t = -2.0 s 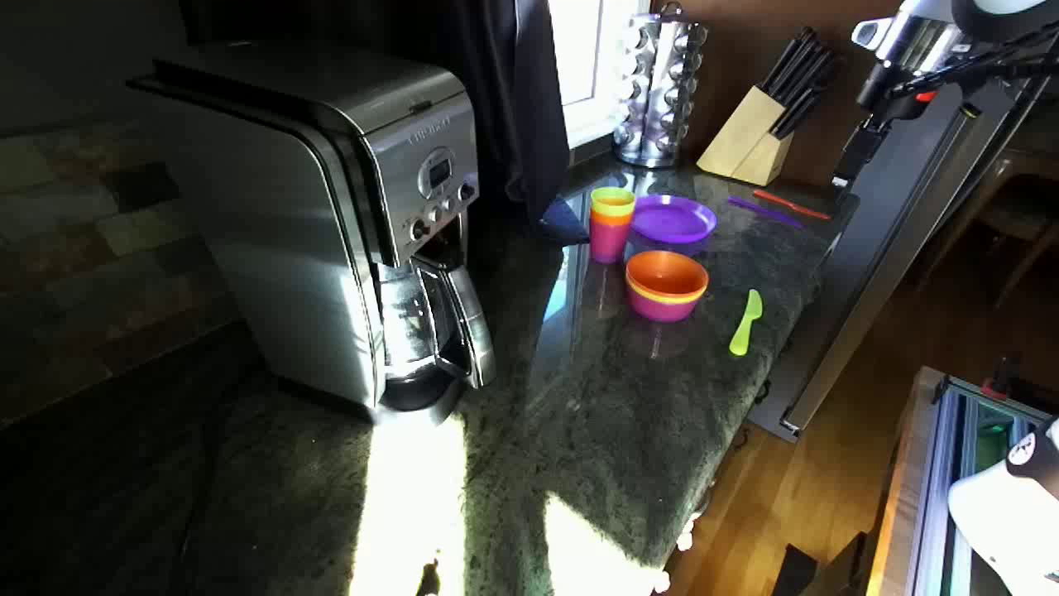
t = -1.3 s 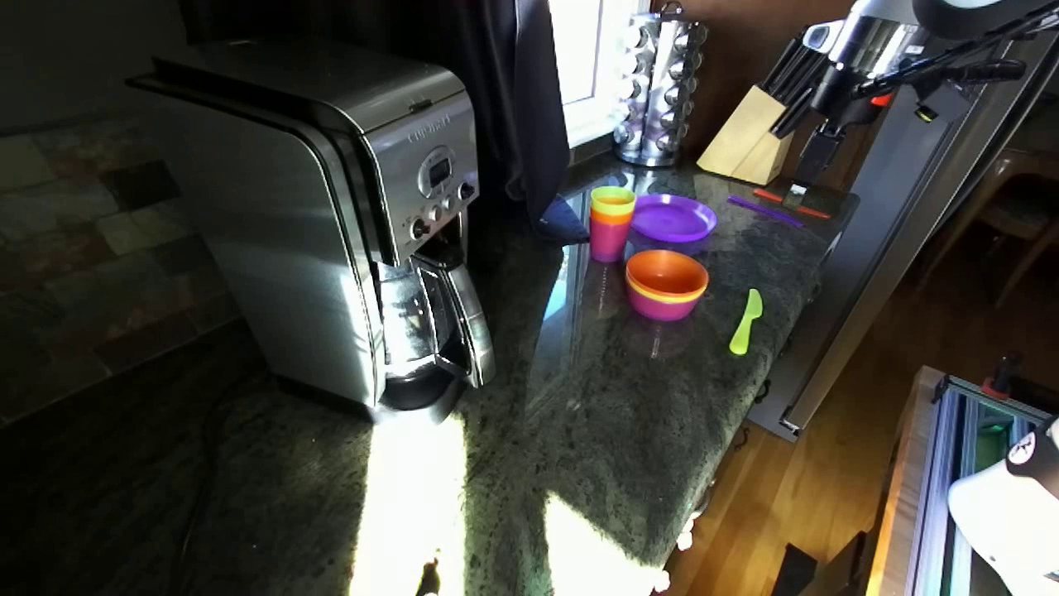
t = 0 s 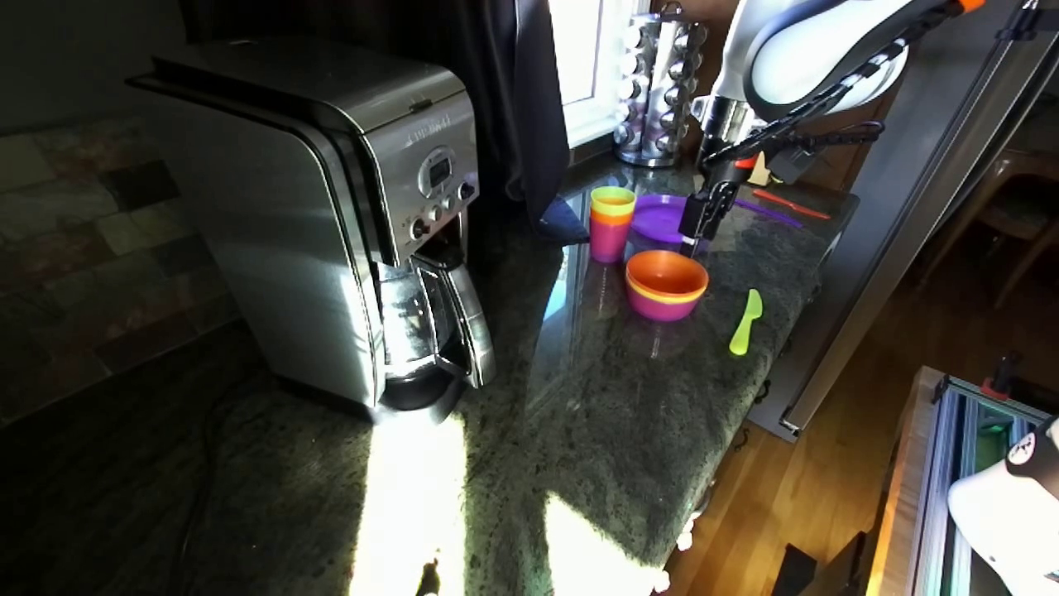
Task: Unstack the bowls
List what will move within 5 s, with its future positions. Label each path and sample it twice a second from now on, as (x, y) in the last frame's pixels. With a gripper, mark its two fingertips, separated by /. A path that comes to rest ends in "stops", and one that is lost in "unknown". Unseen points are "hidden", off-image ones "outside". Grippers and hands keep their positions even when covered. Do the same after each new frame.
orange bowl: (665, 278) (667, 278) (661, 275) (658, 271) (653, 262) (653, 260) (666, 260) (661, 295) (655, 330) (652, 343) (650, 349)
gripper: (706, 237)/(687, 255) (688, 252)/(681, 258) (677, 252)/(677, 253) (674, 249)/(674, 249) (671, 239)/(670, 240) (669, 235)/(668, 236) (680, 227)/(679, 228) (660, 248)/(660, 249) (644, 290)/(644, 291) (634, 305)/(637, 311) (649, 244)/(658, 267)

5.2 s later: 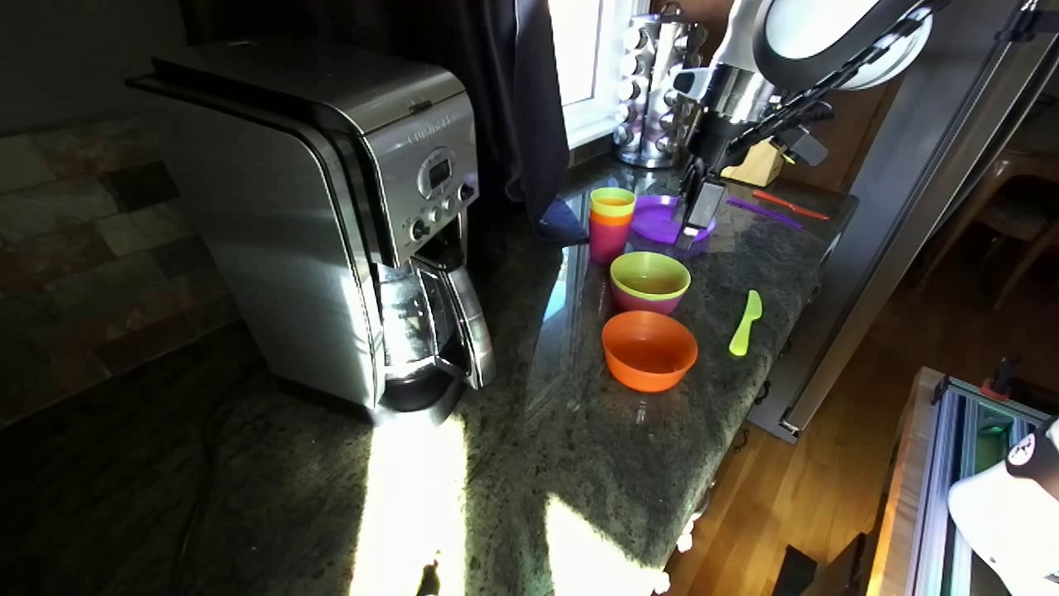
gripper: (677, 222)/(681, 247) (712, 225)/(699, 243) (710, 241)/(690, 258) (696, 255)/(677, 267) (682, 267)/(676, 271) (677, 268)/(676, 268) (677, 263)/(675, 264) (676, 260)/(675, 261) (672, 253)/(671, 253) (664, 247)/(663, 247) (668, 255)/(666, 256)

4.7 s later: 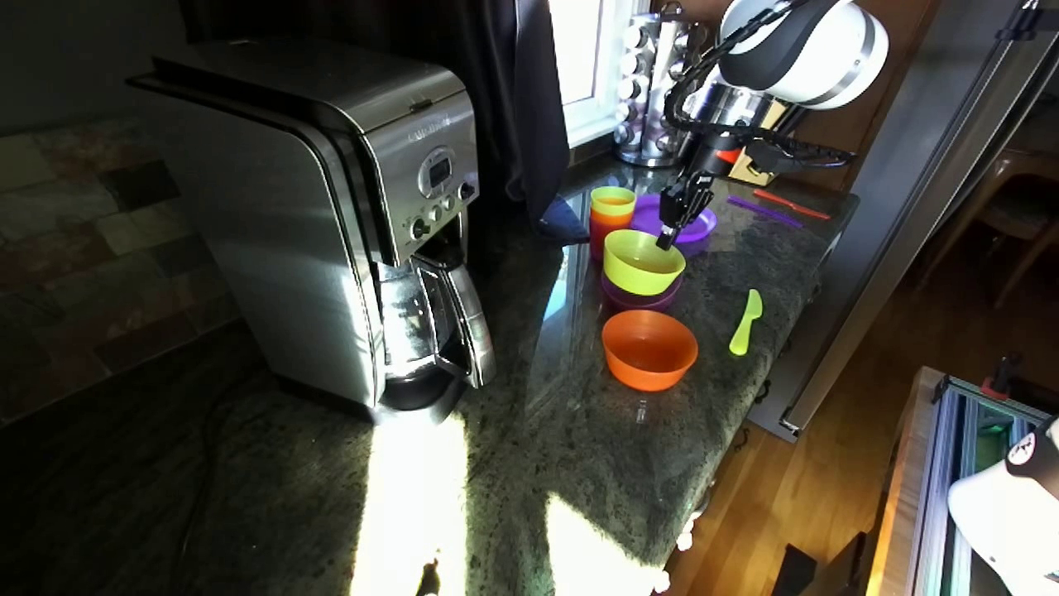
green bowl: (644, 262) (645, 269) (647, 276) (675, 258) (735, 235) (753, 248) (749, 264) (734, 268) (725, 268) stops
gripper: (664, 248)/(663, 249) (668, 261)/(667, 261) (668, 263)/(668, 264) (690, 240)/(690, 241) (746, 215)/(745, 216) (761, 225)/(761, 226) (756, 244)/(756, 245) (742, 247)/(742, 248) (732, 246)/(730, 249) (736, 228)/(729, 239) (740, 201)/(726, 213)

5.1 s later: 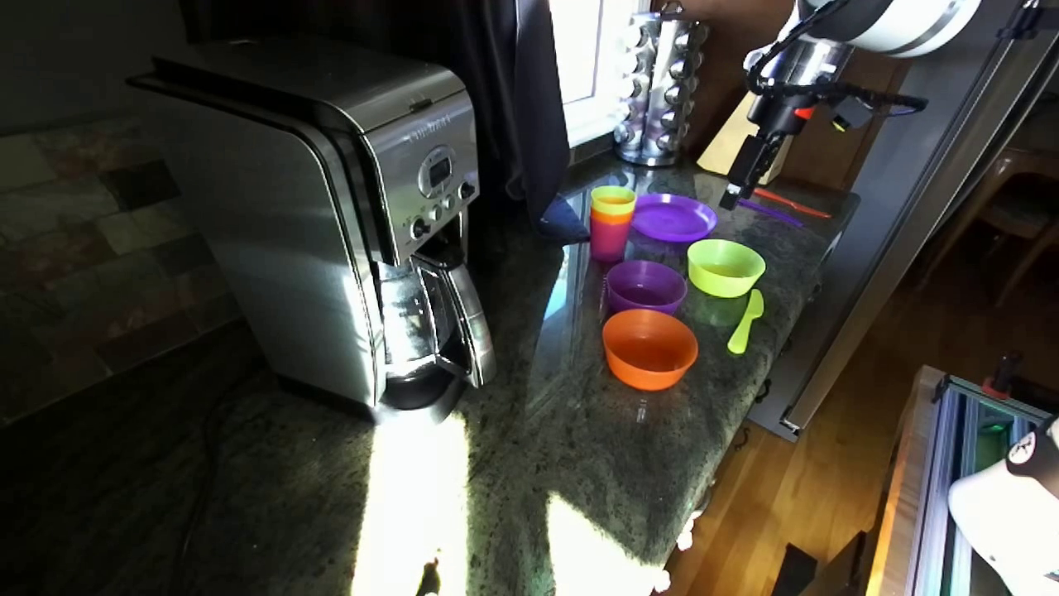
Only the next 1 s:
gripper: (741, 199)/(727, 210) (756, 186)/(737, 198) (771, 177)/(748, 193)

